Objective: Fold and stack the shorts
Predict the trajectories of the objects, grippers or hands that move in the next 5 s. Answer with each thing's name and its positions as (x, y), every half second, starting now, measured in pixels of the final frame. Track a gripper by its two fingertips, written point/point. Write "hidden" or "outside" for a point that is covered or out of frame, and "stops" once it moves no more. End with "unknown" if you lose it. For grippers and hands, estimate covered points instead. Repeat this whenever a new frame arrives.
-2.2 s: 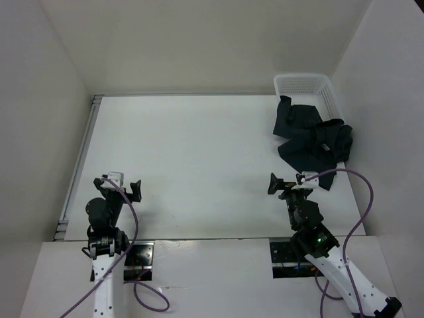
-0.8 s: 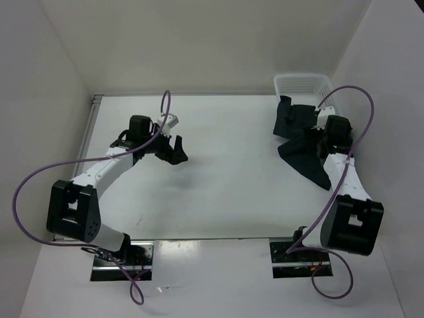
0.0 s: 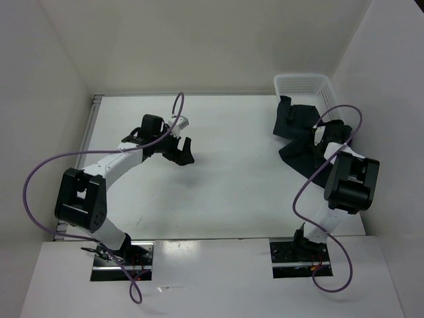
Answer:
dark shorts: (313, 142) (302, 126) (270, 122) (246, 131) (246, 131) (246, 132) (247, 119) (247, 96) (231, 49) (182, 100) (177, 101)
robot's left gripper: (180, 152)/(194, 161) (181, 142)/(195, 150) (150, 118)/(167, 124) (129, 138)/(147, 139) (165, 124)/(180, 128) (188, 124)/(202, 129) (193, 128)/(193, 128) (201, 53)/(201, 53) outside (134, 51)/(134, 51) (115, 24)/(115, 24)
robot's right gripper: (320, 166)/(320, 166) (324, 88)/(324, 88) (209, 71)/(210, 71) (190, 125)/(203, 114) (239, 165)/(252, 153) (252, 171)/(262, 159) (260, 166)/(260, 166) (300, 82)/(300, 82) (290, 12)/(290, 12) (237, 67)/(237, 67) (235, 49)/(235, 49)

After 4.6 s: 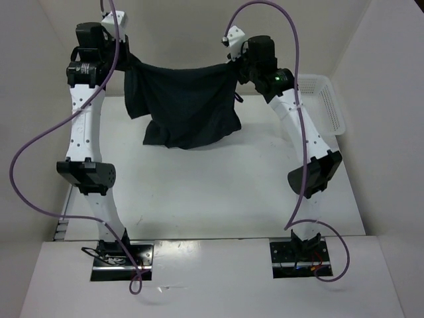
dark shorts: (184, 103) (176, 101) (185, 120) (203, 152) (206, 158) (208, 159) (207, 156) (207, 150) (205, 164) stops
robot's left gripper: (132, 56)/(132, 56) (115, 23)/(115, 23) (148, 104)/(148, 104) (160, 176)/(161, 176) (148, 175)/(158, 176) (144, 189)/(159, 188) (157, 193)/(157, 193) (153, 153)/(153, 153) (139, 203)/(147, 205) (147, 155)/(158, 157) (154, 156)/(161, 157)
robot's right gripper: (236, 68)/(236, 68) (236, 49)/(236, 49) (240, 143)/(240, 143) (256, 173)/(256, 173) (264, 186)/(265, 177) (256, 197)/(257, 179) (261, 197)/(261, 197) (256, 191)/(256, 191) (264, 202)/(263, 194) (244, 176)/(246, 164) (252, 197)/(253, 193)

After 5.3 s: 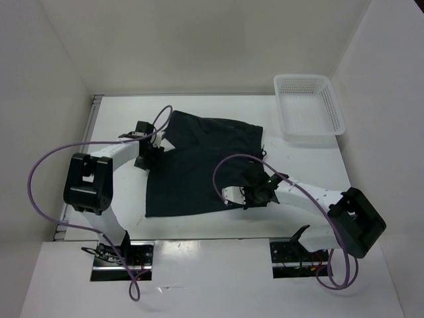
dark shorts: (204, 166) (205, 169) (205, 171) (205, 176) (205, 176) (205, 176) (204, 177) (204, 177) (204, 177) (204, 177) (202, 172)
robot's left gripper: (147, 168)/(157, 171) (147, 174)/(158, 178) (153, 198)/(163, 204) (152, 205)/(162, 213) (162, 130)/(175, 133) (164, 130)/(177, 133) (169, 132)/(169, 132) (152, 141)/(163, 143) (175, 115)/(187, 118) (187, 125)/(187, 125) (177, 109)/(177, 109)
robot's right gripper: (254, 204)/(254, 200) (231, 183)/(231, 180) (237, 202)/(236, 199) (233, 214)/(229, 204) (227, 144)/(234, 132) (240, 142)/(250, 134) (243, 145)/(254, 137) (235, 136)/(245, 127) (246, 133)/(258, 125) (249, 140)/(258, 133) (254, 137)/(254, 137)

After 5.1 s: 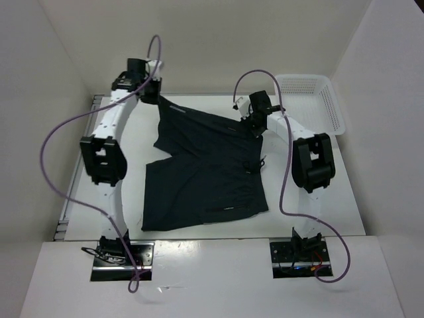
dark shorts: (201, 171) (202, 187) (202, 191) (202, 191) (204, 186) (206, 185) (209, 193) (212, 201) (213, 202) (213, 202) (211, 199)
robot's left gripper: (162, 102)/(162, 102) (154, 176)/(154, 176) (149, 173)/(155, 174) (149, 172)/(155, 172) (153, 170)/(153, 170) (142, 120)/(142, 120) (150, 183)/(150, 183) (154, 210)/(154, 210) (152, 211)/(157, 214) (154, 169)/(162, 172) (159, 180)/(168, 182)
robot's right gripper: (254, 133)/(254, 133) (252, 176)/(252, 176) (249, 182)/(249, 182) (250, 181)/(250, 181) (249, 174)/(249, 174) (251, 139)/(251, 139) (260, 178)/(260, 178) (263, 204)/(263, 204) (258, 207)/(253, 197) (239, 181)/(240, 177) (253, 186)/(254, 179)

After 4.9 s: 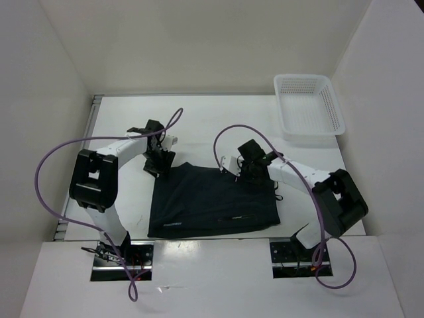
dark shorts: (213, 202) (208, 191) (186, 156) (185, 154) (185, 154) (185, 154) (185, 154) (185, 154) (184, 154) (183, 155) (180, 158)
robot's left gripper: (157, 176)/(167, 179) (161, 169)/(161, 169) (143, 134)/(154, 135) (126, 147)/(139, 146) (128, 157)/(140, 155) (124, 158)/(136, 155) (125, 160)/(138, 158) (131, 163)/(134, 162) (132, 163)/(132, 163) (120, 144)/(120, 144) (122, 171)/(122, 171)
robot's right gripper: (250, 182)/(251, 176) (249, 172)/(249, 172) (229, 129)/(236, 118) (230, 160)/(236, 149) (235, 150)/(243, 144) (231, 168)/(239, 168) (231, 166)/(238, 167) (226, 173)/(230, 173) (227, 174)/(229, 174) (231, 153)/(231, 153) (234, 187)/(234, 187)

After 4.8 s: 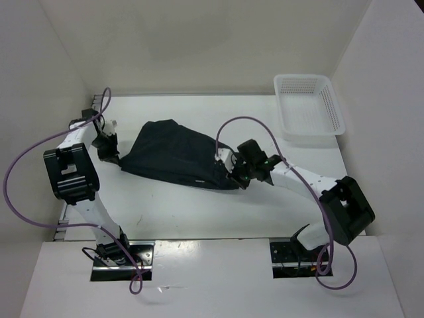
dark shorts: (180, 158) (180, 158) (181, 158) (181, 158) (178, 158) (194, 156) (202, 155) stops
robot's left gripper: (120, 163)/(120, 163) (120, 170)/(120, 170) (111, 158)/(122, 156) (121, 163)/(134, 162) (122, 166)/(130, 166) (127, 173)/(137, 171) (149, 128)/(159, 128) (157, 133)/(168, 134) (157, 126)/(167, 127) (161, 129)/(168, 129) (164, 130)/(164, 130)
robot's right gripper: (231, 183)/(231, 183) (232, 191)/(237, 180) (239, 161)/(248, 152) (231, 177)/(244, 176) (230, 183)/(232, 183) (254, 163)/(254, 163) (264, 166)/(264, 166) stops

